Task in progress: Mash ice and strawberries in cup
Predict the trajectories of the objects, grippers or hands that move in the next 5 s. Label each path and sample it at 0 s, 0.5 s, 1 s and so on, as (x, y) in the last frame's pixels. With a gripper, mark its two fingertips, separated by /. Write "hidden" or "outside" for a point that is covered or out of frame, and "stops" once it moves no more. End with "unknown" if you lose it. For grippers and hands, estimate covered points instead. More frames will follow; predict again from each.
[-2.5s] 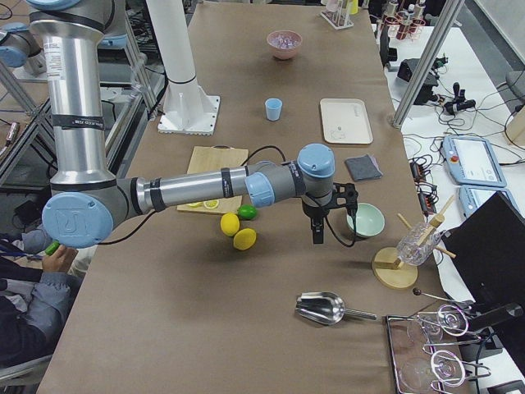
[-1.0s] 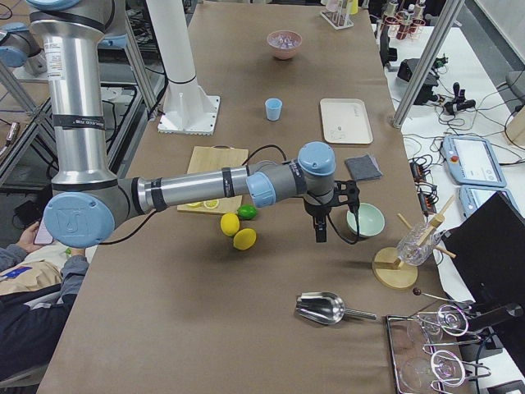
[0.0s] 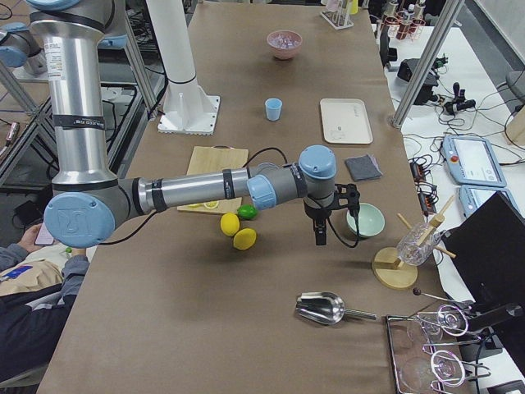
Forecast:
robot's left gripper: outside outside outside outside outside/(322, 1) (313, 16)/(307, 18) (298, 32)/(288, 33) (293, 32)/(280, 33) (289, 38)/(276, 38) (285, 44)/(272, 43) (284, 46)/(272, 45)
robot's right gripper: (318, 217)/(321, 242) (317, 219)/(319, 244) (316, 219)/(317, 245) (316, 221)/(315, 247) (309, 222)/(305, 248) (297, 220)/(291, 247) (294, 222)/(288, 248) (294, 224)/(287, 250) (293, 225)/(287, 252) stops

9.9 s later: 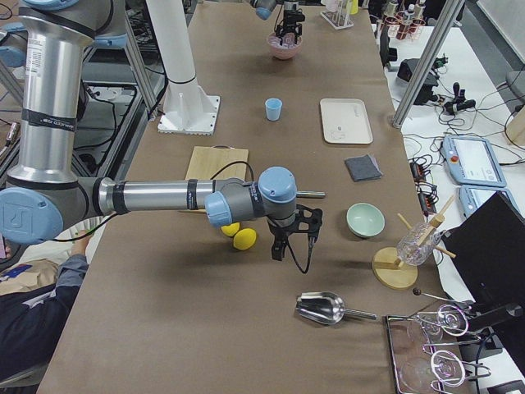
clear ice cube: (284, 42) (284, 43) (284, 43) (284, 44) (284, 44) (285, 41) (290, 37) (296, 41) (302, 46) (296, 61) (287, 78)
robot's left gripper: (295, 46)/(282, 48) (292, 45)/(279, 47) (291, 47)/(277, 49) (289, 48)/(279, 50) (288, 48)/(280, 49) (288, 45)/(280, 45) (294, 41)/(286, 41) (303, 41)/(295, 41) (306, 48)/(298, 47) (300, 64)/(293, 64) (290, 81)/(283, 81)

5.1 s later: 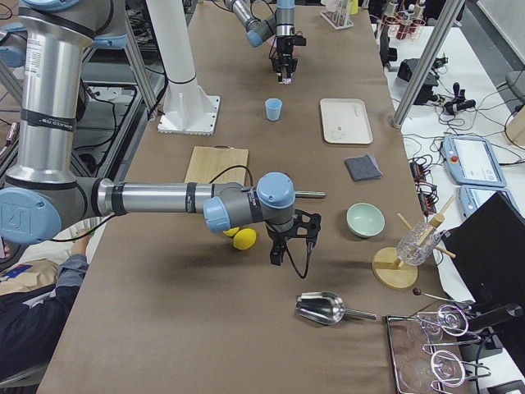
clear ice cube: (286, 80) (281, 89) (275, 97) hidden hidden hidden hidden hidden hidden hidden hidden
robot's left gripper: (289, 84)/(281, 84) (280, 95)/(272, 96) (278, 100)/(271, 101) (278, 102)/(270, 103) (284, 97)/(270, 99) (301, 78)/(287, 78) (308, 53)/(294, 53) (305, 39)/(291, 39) (301, 39)/(287, 39) (297, 41)/(283, 41) (292, 46)/(278, 46)
robot's right gripper: (287, 234)/(280, 260) (286, 234)/(280, 261) (286, 236)/(279, 262) (285, 237)/(278, 263) (285, 237)/(278, 264) (285, 237)/(278, 263) (282, 238)/(275, 265) (281, 239)/(273, 266) stops

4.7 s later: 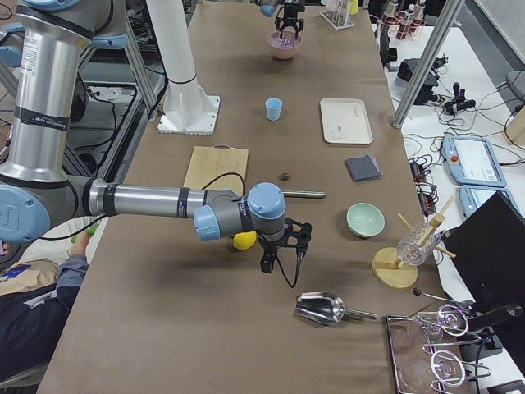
clear ice cube: (284, 44) (284, 44) (284, 44) (284, 44) (284, 44) (288, 55) (292, 68) (295, 80) stops
clear ice cube: (284, 42) (284, 42) (284, 42) (284, 42) (284, 42) (289, 51) (294, 61) (299, 69) stops
robot's left gripper: (295, 42)/(281, 42) (291, 49)/(277, 48) (288, 52)/(276, 52) (285, 53)/(277, 52) (286, 50)/(279, 49) (292, 43)/(285, 43) (301, 44)/(294, 44) (302, 51)/(301, 51) (300, 57)/(300, 57) (304, 64)/(297, 64) (306, 69)/(295, 69)

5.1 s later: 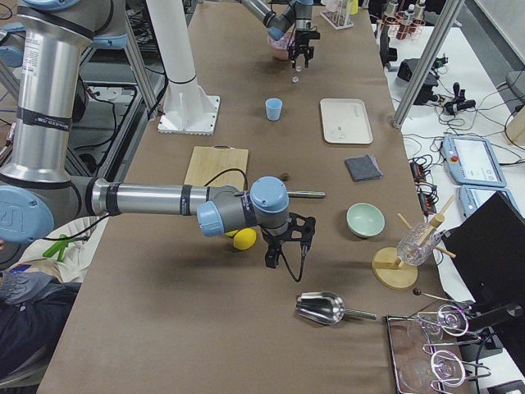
clear ice cube: (295, 80) (295, 80) (295, 79) (296, 76) (296, 73) (292, 77) (285, 85) (278, 93) hidden hidden hidden
robot's left gripper: (306, 70)/(294, 71) (303, 78)/(291, 79) (302, 81)/(291, 82) (297, 81)/(293, 82) (298, 77)/(294, 77) (299, 75)/(295, 76) (292, 83)/(287, 83) (281, 96)/(277, 96) (274, 103)/(270, 103) (274, 103)/(265, 103) (293, 90)/(278, 91)

